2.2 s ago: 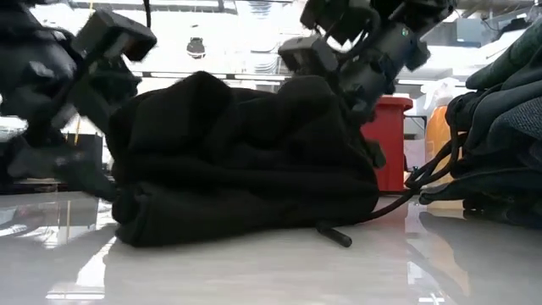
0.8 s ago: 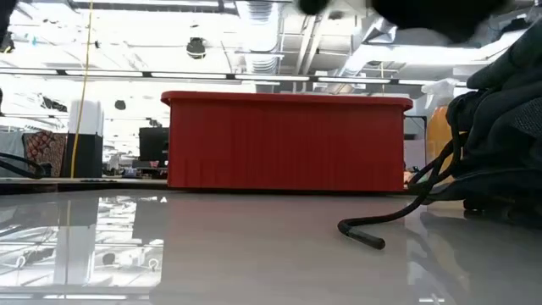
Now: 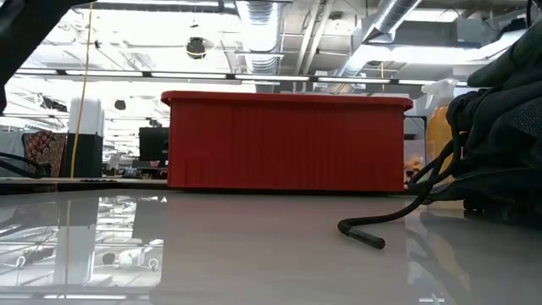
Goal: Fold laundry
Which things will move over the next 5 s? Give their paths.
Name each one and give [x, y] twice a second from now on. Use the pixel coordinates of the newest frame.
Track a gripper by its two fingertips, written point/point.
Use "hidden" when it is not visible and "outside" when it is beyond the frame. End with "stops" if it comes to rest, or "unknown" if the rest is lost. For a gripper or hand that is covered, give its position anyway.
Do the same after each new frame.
black folded garment: hidden [522, 25] [517, 32] [515, 37] [515, 38] [513, 39] [511, 38] [509, 37] [514, 36] [520, 40] [526, 60]
green folded garment: [512, 61] [512, 61] [512, 61] [512, 61] [512, 62] [512, 64] [512, 66] [512, 67] [514, 66] [517, 68] [520, 85]

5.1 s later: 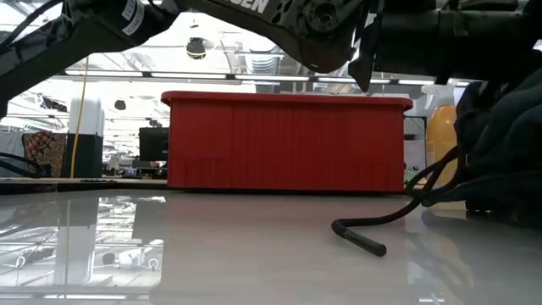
black folded garment: [527, 64] [519, 67] [515, 65] [513, 58] [513, 61] [513, 59] [495, 57] [476, 54] [462, 53] stops
green folded garment: [521, 89] [517, 91] [515, 90] [515, 86] [515, 86] [515, 86] [499, 82] [483, 78] [470, 75] stops
dark drawstring garment: [501, 120] [500, 122] [500, 122] [500, 121] [500, 121] [500, 121] [480, 119] [460, 118] [445, 116] stops
folded blue jeans: [509, 173] [509, 173] [509, 173] [509, 173] [509, 173] [509, 173] [488, 175] [466, 176] [449, 178] stops
left gripper: outside outside outside outside outside outside outside outside [311, 14]/[320, 3] [314, 50]/[330, 20] [319, 83]/[341, 37]

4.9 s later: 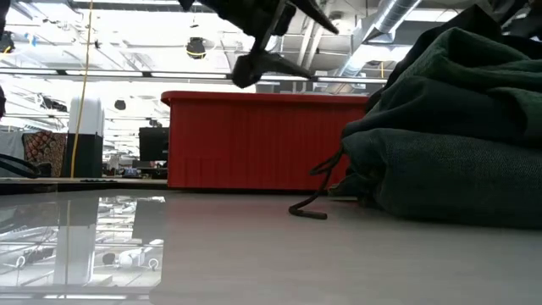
black folded garment: [462, 53] [476, 49] [490, 45] [501, 42] [505, 39] [509, 35] [515, 24] [522, 11] [520, 12] stops
green folded garment: [470, 75] [472, 76] [473, 77] [474, 80] [474, 85] [473, 91] [472, 78] [474, 57] stops
dark drawstring garment: [445, 116] [446, 116] [447, 116] [449, 120] [453, 130] [452, 133] [456, 121] [463, 107] [461, 111] [460, 113] [459, 115]
left gripper: [317, 79]/[338, 33] [329, 98]/[355, 53] [341, 118]/[372, 74] [356, 148]/[390, 102] [377, 184]/[410, 137] [390, 182]/[420, 140] [404, 175]/[430, 128] [413, 174]/[438, 119] [397, 188]/[427, 133] [393, 191]/[424, 136] [390, 195]/[422, 140]

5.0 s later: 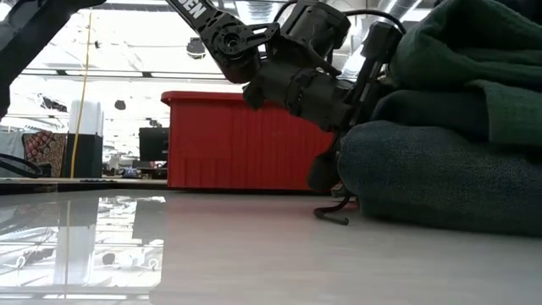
black folded garment: [517, 10] [512, 15] [508, 19] hidden hidden hidden hidden [307, 18] [295, 47] [290, 72] [284, 106]
green folded garment: [478, 58] [474, 63] [468, 61] [459, 28] hidden hidden hidden [289, 22] [273, 49] [269, 76] hidden
dark drawstring garment: [459, 115] [453, 117] [449, 110] [449, 69] [422, 26] [357, 14] [319, 22] [291, 37] [275, 64] [271, 89] hidden
folded blue jeans: [449, 177] [440, 174] [434, 167] [436, 144] [429, 109] [367, 64] [326, 55] [296, 59] [273, 80] [267, 102] hidden
left gripper: [390, 195]/[422, 140] [385, 193]/[411, 144] [383, 182]/[403, 140] [392, 136]/[410, 97] [380, 69]/[394, 38] [336, 21]/[346, 8] [309, 24]/[315, 14] [289, 41]/[292, 30] [275, 68]/[276, 59] [267, 100]/[269, 93] [258, 120]/[264, 114]
right gripper: outside outside outside outside outside outside outside [309, 46]/[305, 37] [295, 83]/[290, 76] [301, 106]/[296, 100] [303, 125]/[296, 119]

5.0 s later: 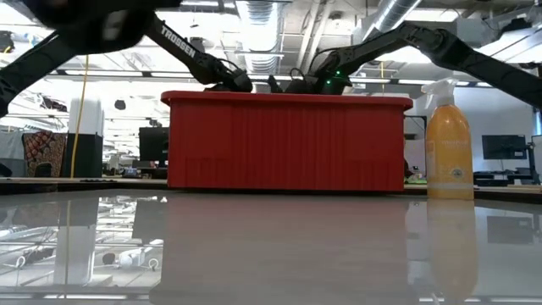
left gripper: [258, 120]/[264, 114] [236, 122]/[250, 117] [240, 90]/[255, 86] [286, 96]/[296, 89] [268, 114]/[279, 105] [257, 108]/[267, 101] [252, 96]/[259, 91] [239, 59]/[246, 54] [229, 25]/[235, 19] [229, 10]/[233, 6] [224, 1]/[225, 0]
right gripper: [303, 125]/[296, 119] [302, 125]/[294, 119] [302, 125]/[293, 119] [302, 125]/[293, 119] [308, 119]/[301, 113] [294, 109]/[289, 104] [274, 98]/[271, 94] [280, 81]/[277, 76] [290, 57]/[287, 52] [330, 22]/[328, 17] [373, 4]/[371, 1]

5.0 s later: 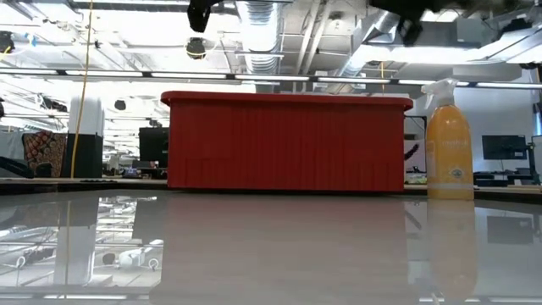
left gripper: [224, 1]/[225, 0] [206, 10]/[199, 0] [167, 34]/[162, 15] [151, 60]/[147, 42] [139, 94]/[137, 77] [137, 91]/[135, 75] [146, 80]/[143, 68] [147, 87]/[144, 79] stops
right gripper: [373, 4]/[371, 1] [415, 42]/[415, 36] [422, 74]/[423, 69] [424, 96]/[425, 90] [430, 94]/[430, 89] [432, 88]/[432, 83] stops

